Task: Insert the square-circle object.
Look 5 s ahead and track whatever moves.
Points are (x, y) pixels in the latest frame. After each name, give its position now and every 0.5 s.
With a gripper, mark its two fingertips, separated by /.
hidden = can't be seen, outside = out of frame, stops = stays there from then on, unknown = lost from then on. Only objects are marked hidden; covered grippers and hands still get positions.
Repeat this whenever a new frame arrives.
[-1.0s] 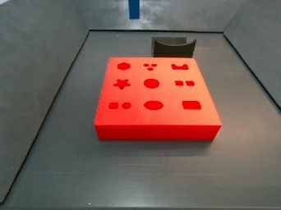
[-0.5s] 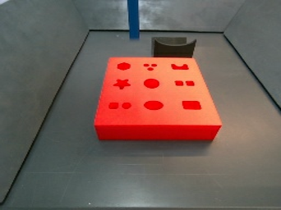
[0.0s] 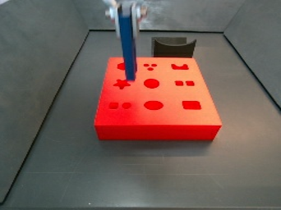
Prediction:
blue two-pronged peg: (128, 46) (123, 63) (121, 72) (120, 74) (120, 75) (117, 77) (117, 77) (118, 76) (120, 75) (118, 81) (115, 84)
gripper: (140, 33)/(116, 34) (135, 57)/(114, 53) (130, 70)/(115, 62) (125, 73)/(117, 63) (121, 74)/(120, 63) (115, 78)/(118, 66) (115, 77)/(118, 65) (115, 77)/(119, 65) (118, 77)/(121, 65) (115, 82)/(118, 69) (112, 86)/(116, 73)

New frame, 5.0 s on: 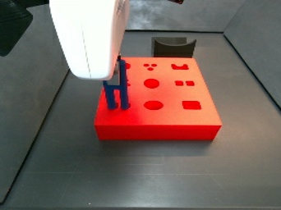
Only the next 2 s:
blue two-pronged peg: (115, 84) (116, 83) (114, 89) (112, 101) (112, 105)
red block with shaped holes: (156, 96) (155, 96) (153, 96) (149, 98) (149, 98)
gripper: (112, 86)/(116, 73) (114, 85)/(117, 73) (111, 92)/(115, 79) (110, 106)/(113, 93) (110, 110)/(113, 97)

